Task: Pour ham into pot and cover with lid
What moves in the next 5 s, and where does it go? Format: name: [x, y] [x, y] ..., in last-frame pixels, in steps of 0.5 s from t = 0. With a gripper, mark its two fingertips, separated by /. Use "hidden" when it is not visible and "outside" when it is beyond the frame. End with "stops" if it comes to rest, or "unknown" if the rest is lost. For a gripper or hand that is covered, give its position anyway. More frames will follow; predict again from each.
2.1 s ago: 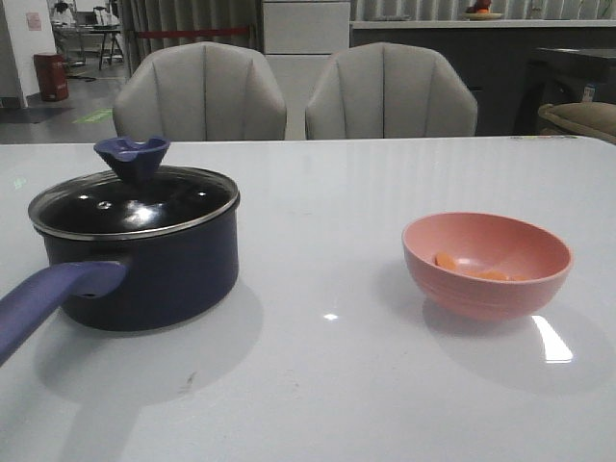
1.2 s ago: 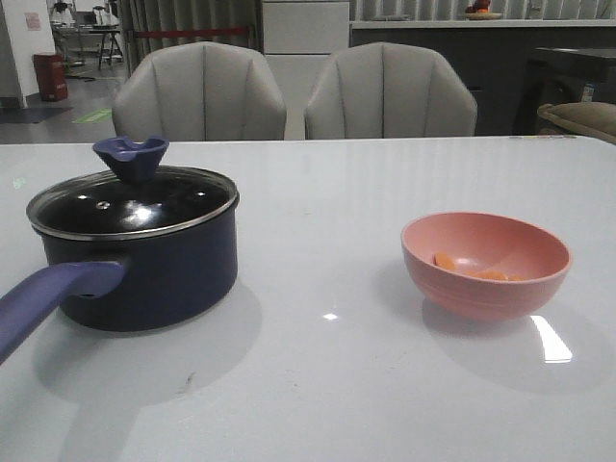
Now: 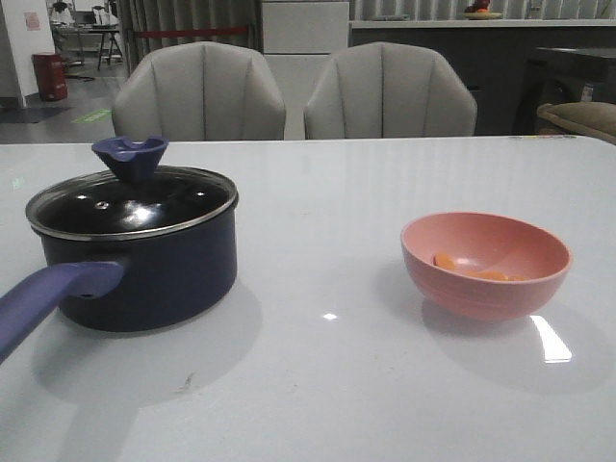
glass lid with blue knob: [134, 196] [134, 196] [134, 196] [134, 196] [133, 191] [131, 181] [130, 174] hidden hidden hidden hidden
robot's left gripper: outside outside [57, 115]/[139, 106] [173, 168]/[246, 167] [177, 211]/[248, 211] [190, 215]/[242, 215] [168, 164]/[223, 164] outside outside outside outside

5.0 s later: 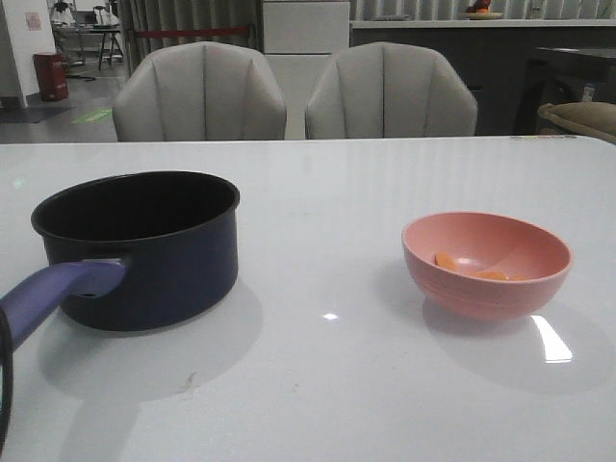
pink bowl: [487, 265] [487, 265] [487, 265] [487, 265] [487, 265] [487, 265] [487, 265] [487, 265] [423, 200] [324, 100] [226, 85]
orange ham slices: [479, 273] [479, 273] [479, 273] [479, 273] [479, 273] [479, 273] [479, 273] [479, 273] [415, 217] [316, 131] [229, 131]
robot's right gripper: outside outside outside outside outside outside [614, 139]/outside [531, 207]/[578, 214] [526, 215]/[547, 218] [413, 44]/[432, 45] outside

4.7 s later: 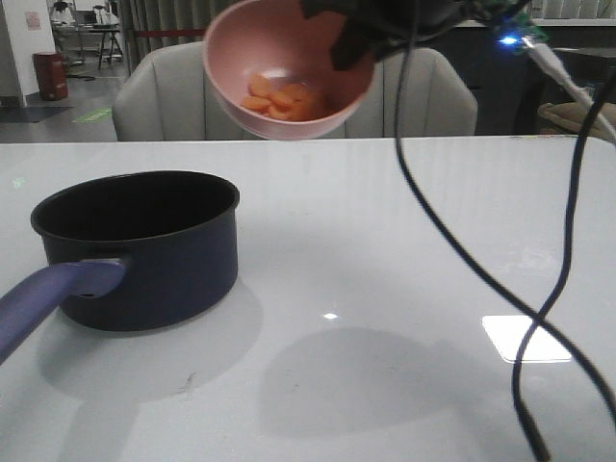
pink bowl: [290, 65] [192, 96] [131, 119] [124, 121] [121, 85] [126, 52] [442, 110] [463, 224] [453, 255] stops
orange ham slices: [282, 101] [202, 147] [155, 174] hidden hidden hidden hidden hidden hidden hidden hidden
robot's right gripper: [342, 3]/[361, 5] outside outside [156, 27]/[166, 5] outside outside [489, 46]/[508, 46] [503, 184]/[522, 185] [487, 195]/[532, 195] outside outside

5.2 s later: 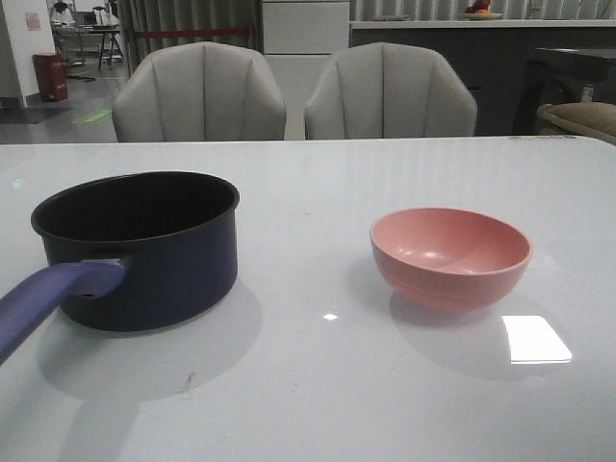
robot's left gripper: outside outside outside outside outside outside outside outside outside outside [106, 145]/[159, 144]

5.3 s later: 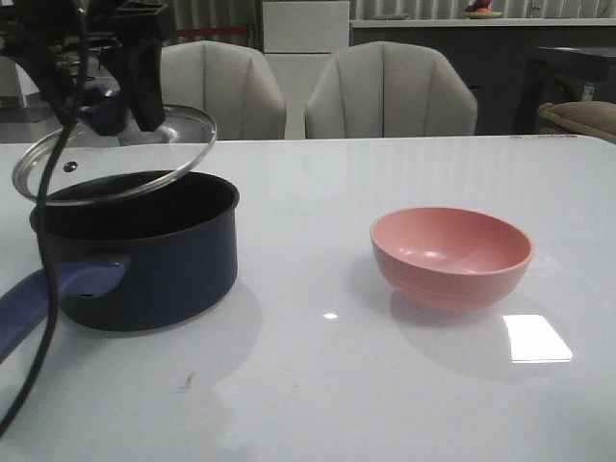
glass lid with blue knob: [115, 152] [131, 185] [133, 196] stops
robot's left gripper: [162, 173]/[212, 174] [178, 208]/[228, 211] [184, 205]/[239, 207] [160, 112]/[218, 112] outside outside stops

